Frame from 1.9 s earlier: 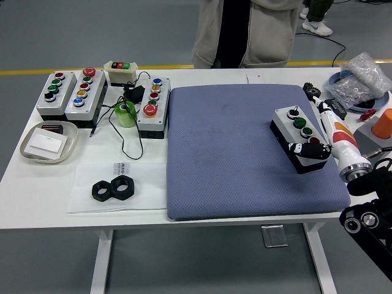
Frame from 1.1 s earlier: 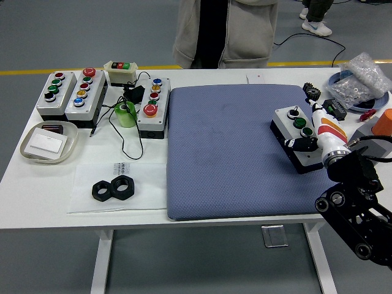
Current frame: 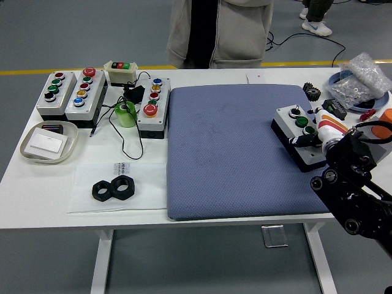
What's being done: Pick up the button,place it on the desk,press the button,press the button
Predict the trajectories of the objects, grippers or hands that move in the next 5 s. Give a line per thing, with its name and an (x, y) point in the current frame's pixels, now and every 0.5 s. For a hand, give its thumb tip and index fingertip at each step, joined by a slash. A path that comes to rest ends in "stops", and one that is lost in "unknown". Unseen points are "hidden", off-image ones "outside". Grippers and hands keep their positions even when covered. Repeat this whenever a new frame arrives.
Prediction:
grey four-button control box: (301, 138) (301, 138) (288, 143) (264, 156) (251, 165) (255, 166) (259, 168) stops
five-fingered robot hand: (288, 141)/(308, 112) (290, 144)/(309, 115) (278, 151)/(289, 118) (262, 168)/(254, 132) (254, 179)/(235, 144) (258, 180)/(235, 140) (262, 180)/(236, 135) (260, 178)/(235, 131) (263, 140)/(254, 81) (284, 142)/(271, 117) (289, 153)/(275, 141)

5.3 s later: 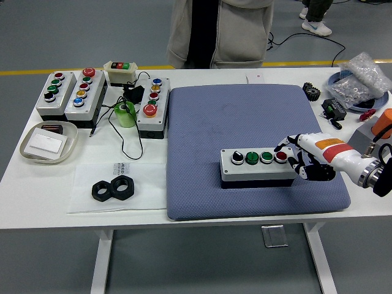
five-fingered robot hand: (289, 159)/(275, 150) (292, 162)/(281, 153) (292, 165)/(282, 155) (287, 160)/(273, 151) (282, 161)/(267, 152) (282, 161)/(268, 152) (287, 152)/(273, 136) (306, 124)/(305, 87) (339, 95)/(349, 66) (364, 106)/(359, 79) (367, 105)/(356, 82)

